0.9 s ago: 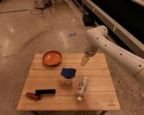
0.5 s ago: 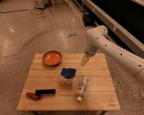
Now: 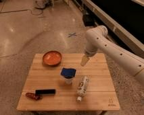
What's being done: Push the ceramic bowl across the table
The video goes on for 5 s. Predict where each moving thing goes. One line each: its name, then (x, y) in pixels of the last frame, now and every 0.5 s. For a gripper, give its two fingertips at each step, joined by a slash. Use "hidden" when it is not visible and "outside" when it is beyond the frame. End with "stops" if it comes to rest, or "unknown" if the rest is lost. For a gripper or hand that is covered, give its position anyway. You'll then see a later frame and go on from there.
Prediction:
robot's right gripper: (90, 56)/(82, 66) (90, 56)/(82, 66) (90, 56)/(82, 66) (90, 56)/(82, 66) (79, 53)/(71, 64) (68, 50)/(61, 61) (61, 51)/(56, 62) (61, 51)/(56, 62) (62, 54)/(56, 64) (60, 56)/(54, 66) (57, 58)/(51, 67)

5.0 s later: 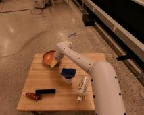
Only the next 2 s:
orange ceramic bowl: (52, 58) (52, 58) (55, 59) (59, 59) (64, 58)
robot's right gripper: (57, 58)/(51, 67) (57, 60)/(52, 69) (62, 61)/(57, 70) (66, 60)/(62, 69) (70, 59)/(67, 68)

